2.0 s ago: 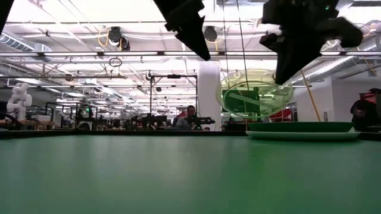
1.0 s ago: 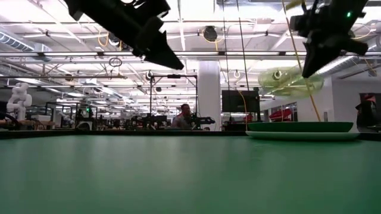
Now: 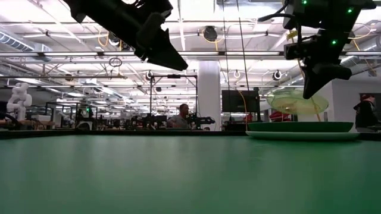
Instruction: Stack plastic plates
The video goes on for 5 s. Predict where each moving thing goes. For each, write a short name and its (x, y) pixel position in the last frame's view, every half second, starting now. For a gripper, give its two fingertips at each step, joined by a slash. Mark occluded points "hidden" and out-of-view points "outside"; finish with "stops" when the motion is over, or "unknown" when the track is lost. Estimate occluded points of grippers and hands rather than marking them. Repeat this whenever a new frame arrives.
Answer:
translucent green plastic plate: (297, 102) (300, 109) (301, 115) (299, 118) hidden hidden hidden hidden hidden hidden hidden
robot's left gripper: (184, 68)/(188, 67) (182, 71)/(185, 70) (181, 72)/(184, 71) (181, 72)/(184, 71) (181, 72)/(185, 71) (189, 62)/(190, 61) (192, 53)/(192, 53) (179, 68)/(179, 68) (144, 69)/(144, 69) (122, 77)/(122, 77) (115, 74)/(115, 74)
robot's right gripper: (306, 96)/(306, 96) (308, 102)/(308, 102) (307, 112)/(307, 111) (307, 114)/(306, 112) (292, 112)/(290, 107) (267, 101)/(266, 98) (266, 65)/(266, 65) (269, 68)/(269, 68) (282, 84)/(282, 84) (289, 83)/(289, 83) (305, 79)/(305, 79)

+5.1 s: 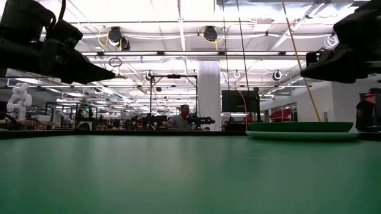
robot's left gripper: (114, 74)/(114, 74) (114, 71)/(114, 71) (107, 62)/(107, 62) (95, 62)/(95, 62) (96, 58)/(96, 58) (96, 60)/(96, 60) (95, 59)/(95, 59) (92, 57)/(92, 57) (95, 63)/(95, 63) (90, 49)/(89, 49) (90, 51)/(90, 51)
robot's right gripper: (305, 74)/(305, 74) (306, 55)/(306, 55) (302, 59)/(302, 59) (301, 66)/(301, 66) (301, 56)/(301, 56) (304, 58)/(304, 58) (303, 60)/(303, 60) (300, 48)/(300, 48) stops

